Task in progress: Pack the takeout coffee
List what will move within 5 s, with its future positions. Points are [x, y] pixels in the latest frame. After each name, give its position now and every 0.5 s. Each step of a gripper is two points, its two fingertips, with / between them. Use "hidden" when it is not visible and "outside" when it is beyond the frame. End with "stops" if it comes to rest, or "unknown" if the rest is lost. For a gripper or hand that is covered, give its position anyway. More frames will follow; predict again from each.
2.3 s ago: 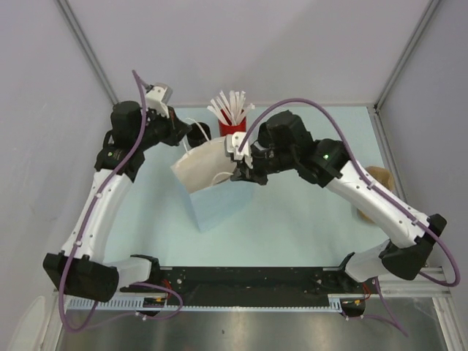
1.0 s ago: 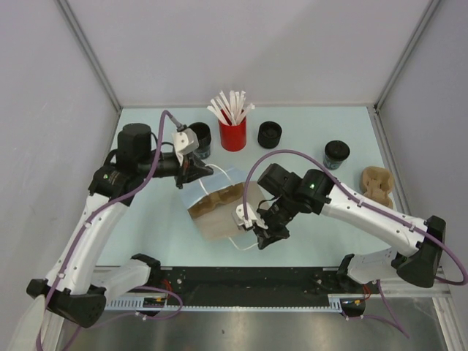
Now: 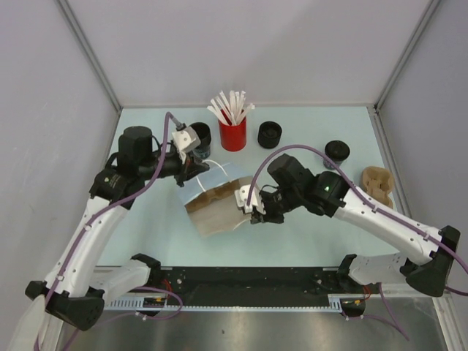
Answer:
light blue paper bag: [217, 199] [210, 183] [207, 172] [199, 166] stops
brown cardboard cup carrier: [213, 192] [208, 186] [205, 182] hidden hidden hidden hidden hidden hidden hidden hidden
robot's left gripper: [209, 167]/[209, 167] [192, 142]/[192, 142] [179, 134]/[179, 134] [170, 127]/[170, 127] [162, 128]/[174, 130] [149, 108]/[176, 119] [148, 132]/[175, 153] [156, 145]/[180, 167] [164, 159]/[185, 180] [173, 169]/[190, 192] [174, 171]/[191, 194]
robot's right gripper: [251, 221]/[251, 221] [233, 188]/[235, 170] [237, 152]/[249, 124] [271, 136]/[288, 119] [278, 145]/[295, 129] [279, 147]/[296, 132] [288, 142]/[306, 127] [296, 134]/[318, 122] [303, 133]/[325, 121] [305, 144]/[326, 128] [311, 154]/[331, 140]

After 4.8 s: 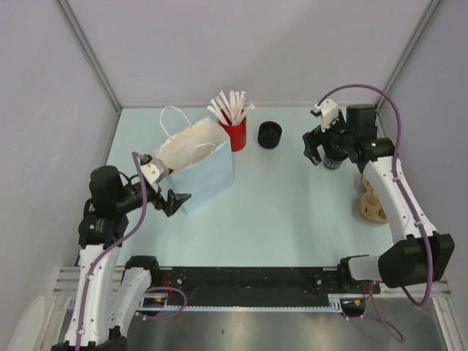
black lidded coffee cup: [335, 155] [335, 155] [335, 155] [335, 155] [335, 155] [335, 155] [335, 155] [335, 155] [335, 155] [333, 154] [319, 147]
robot's right gripper: [306, 153]/[326, 137] [320, 152]/[342, 139] [333, 151]/[345, 142] [338, 146]/[343, 143] [334, 152]/[341, 146] [331, 157]/[338, 150] [329, 156]/[335, 150] [331, 156]/[334, 152] [334, 154]/[335, 152] [331, 153]/[332, 152] [313, 146]/[313, 145]

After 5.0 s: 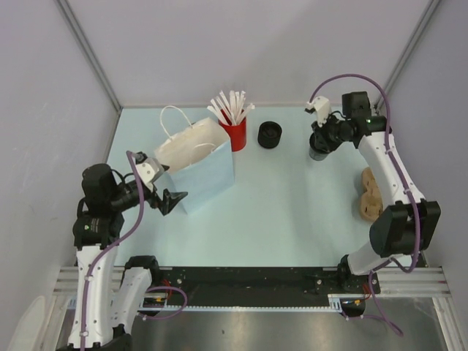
light blue paper bag: [197, 165] [197, 165] [197, 165] [198, 166] [204, 171] [222, 181] [235, 184] [239, 190] [244, 197] stops
black lidded coffee cup: [320, 146] [307, 158] [303, 164] [302, 166] [303, 165] [306, 163] [309, 162] [310, 162] [311, 161] [314, 146] [291, 116]
robot's left gripper: [170, 167]/[187, 191] [169, 151]/[185, 178] [187, 152]/[201, 178] [197, 161]/[200, 166] [211, 173]/[211, 173] [219, 171]/[219, 171] [232, 173]/[232, 173] [237, 177]/[238, 177] [239, 171]/[244, 191] [233, 155]/[241, 186] [208, 130]/[224, 159]
robot's right gripper: [317, 145]/[318, 144] [305, 156]/[306, 155] [302, 165]/[303, 165] [302, 166]/[302, 165] [302, 165]/[303, 164] [305, 163]/[306, 163] [309, 162]/[310, 161] [309, 161]/[310, 160] [310, 161]/[311, 160] [314, 148]/[314, 147] [290, 119]/[291, 118]

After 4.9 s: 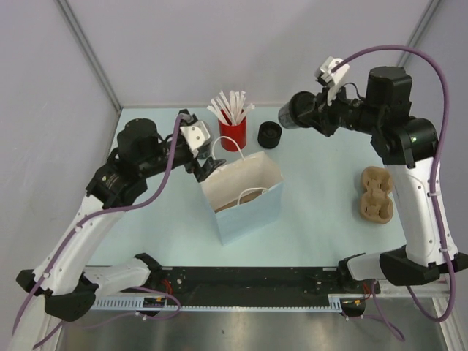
black lidded coffee cup: [298, 110] [256, 147] [249, 174] [249, 172] [250, 177] [251, 181] [253, 183] [255, 186] [255, 189] [255, 191] [254, 193]
robot's left gripper: [209, 129]/[225, 159] [202, 128]/[220, 153] [206, 129]/[223, 151] [210, 131]/[222, 147] [212, 134]/[221, 146] [214, 139]/[219, 145] [216, 140]/[219, 143] [215, 138]/[216, 140] [212, 135]/[213, 136] stops
robot's right gripper: [299, 116]/[300, 115] [259, 150]/[259, 149] [251, 175]/[251, 174] [246, 170]/[246, 169] [244, 181]/[245, 181] [248, 181]/[249, 180] [250, 183]/[251, 182] [253, 190]/[253, 189] [254, 192]/[254, 191] [254, 196]/[255, 196] [255, 202]/[256, 201]

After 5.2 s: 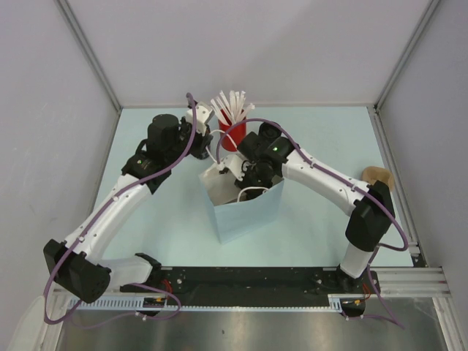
black lidded coffee cup: [254, 194] [254, 195] [254, 196] [254, 196] [255, 197] [255, 198] [255, 201] [254, 203] stops
robot's left gripper: [211, 135]/[212, 136] [211, 136]/[212, 136] [211, 134]/[213, 136] [210, 135]/[212, 137] [211, 137]/[212, 137] [211, 137]/[212, 138] [210, 137]/[212, 138] [207, 134]/[216, 141] [203, 131]/[220, 145] [202, 130]/[224, 147] [195, 124]/[218, 142]
robot's right gripper: [255, 202]/[255, 201] [255, 202]/[255, 201] [255, 202]/[255, 201] [255, 201]/[256, 201] [257, 199]/[257, 198] [256, 201]/[257, 200] [256, 202]/[258, 199] [254, 203]/[258, 193] [250, 201]/[257, 180] [248, 195]/[253, 169] [269, 172]/[278, 144]

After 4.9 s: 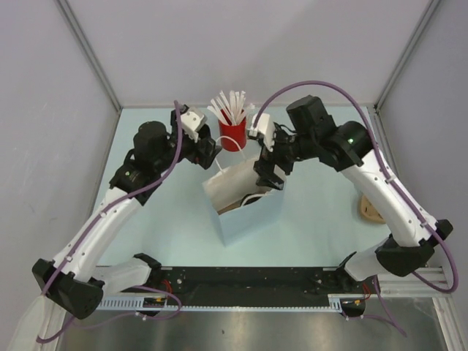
white wrapped straw: [222, 121] [222, 121] [222, 121] [222, 121] [223, 121] [223, 121] [224, 121] [223, 115] [221, 106] [220, 104] [224, 112]
robot's left gripper: [199, 128]/[221, 146] [181, 106]/[207, 122] [188, 103]/[211, 110] [198, 101]/[215, 105] [207, 104]/[215, 106] [210, 105]/[213, 105] [213, 106]/[213, 106] [213, 95]/[213, 95] [213, 83]/[213, 83] [212, 82]/[212, 82] [218, 90]/[218, 90]
robot's right gripper: [257, 182]/[264, 154] [291, 164]/[306, 139] [293, 171]/[305, 151] [290, 180]/[300, 161] [290, 182]/[300, 162] stops

